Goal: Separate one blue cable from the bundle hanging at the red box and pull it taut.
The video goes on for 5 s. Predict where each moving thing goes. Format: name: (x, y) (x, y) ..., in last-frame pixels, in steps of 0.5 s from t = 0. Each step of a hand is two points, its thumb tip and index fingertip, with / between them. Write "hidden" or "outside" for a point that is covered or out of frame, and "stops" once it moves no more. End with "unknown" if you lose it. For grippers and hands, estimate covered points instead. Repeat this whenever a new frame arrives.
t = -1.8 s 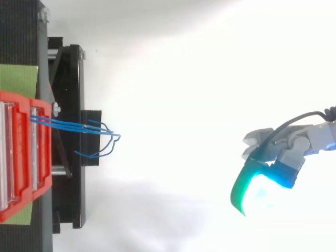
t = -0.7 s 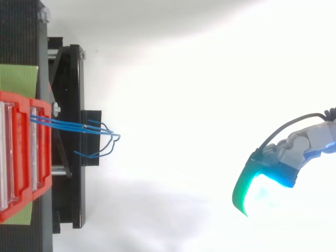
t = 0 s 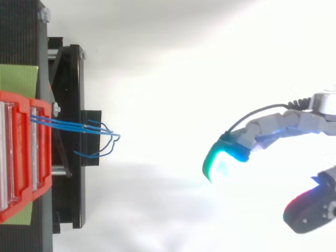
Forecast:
blue cable: (84, 125) (84, 125) (84, 125) (84, 125) (84, 125) (84, 125) (84, 125) (83, 125) (83, 125) (84, 123) (85, 107)
blue cable bundle: (88, 132) (88, 132) (88, 132) (88, 132) (88, 132) (88, 132) (88, 132) (88, 132) (89, 131) (89, 129) (89, 112)
five-fingered robot hand: (283, 213)/(215, 182) (235, 135)/(188, 112) (196, 98)/(162, 76) (150, 80)/(128, 64) (116, 129)/(94, 109) (110, 164)/(88, 144) (103, 174)/(82, 157) (97, 164)/(77, 151) (95, 162)/(78, 150) (94, 168)/(80, 155) (97, 140)/(83, 131)

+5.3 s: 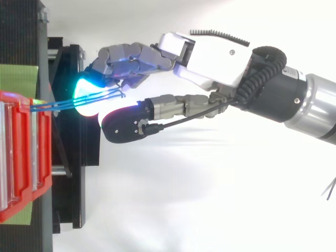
blue cable: (85, 97) (87, 102) (87, 105) (87, 108) (87, 110) (87, 106) (87, 98) (87, 90) (93, 98) (96, 102) (97, 106)
blue cable bundle: (88, 102) (90, 107) (90, 115) (90, 124) (89, 132) (88, 132) (86, 133) stops
five-fingered robot hand: (100, 123)/(86, 115) (100, 128)/(97, 124) (97, 135)/(94, 130) (94, 142)/(92, 135) (91, 149)/(89, 141) (97, 148)/(92, 136) (105, 151)/(92, 129) (96, 124)/(91, 118) (95, 118)/(90, 113) (94, 125)/(91, 120) (93, 130)/(92, 127)

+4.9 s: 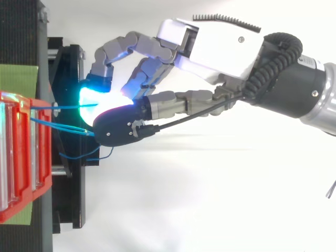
blue cable: (97, 105) (100, 112) (101, 115) (103, 115) (105, 114) (106, 115) (105, 120) (106, 126) (107, 123) stops
five-fingered robot hand: (92, 128)/(92, 125) (94, 138)/(94, 133) (97, 140)/(98, 137) (101, 136)/(102, 135) (104, 137)/(106, 134) (106, 134)/(109, 134) (104, 128)/(109, 133) (107, 138)/(109, 134) (109, 139)/(110, 135) stops

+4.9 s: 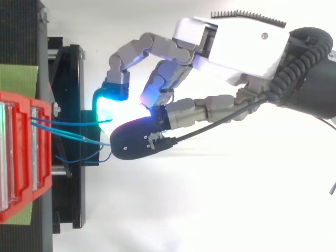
blue cable: (107, 121) (108, 120) (108, 127) (109, 137) (109, 142) (109, 139) (109, 132) (109, 126) (109, 127) (109, 128) (109, 130)
five-fingered robot hand: (109, 142)/(109, 135) (108, 141)/(109, 135) (107, 150)/(107, 145) (107, 161)/(109, 156) (110, 166)/(111, 161) (113, 164)/(111, 158) (114, 150)/(111, 150) (114, 134)/(111, 144) (114, 136)/(111, 144) (113, 138)/(111, 145) (113, 140)/(112, 147)

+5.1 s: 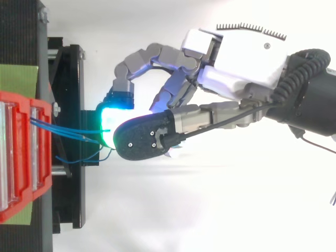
five-fingered robot hand: (113, 141)/(112, 148) (115, 142)/(114, 149) (131, 138)/(130, 146) (129, 139)/(126, 146) stops

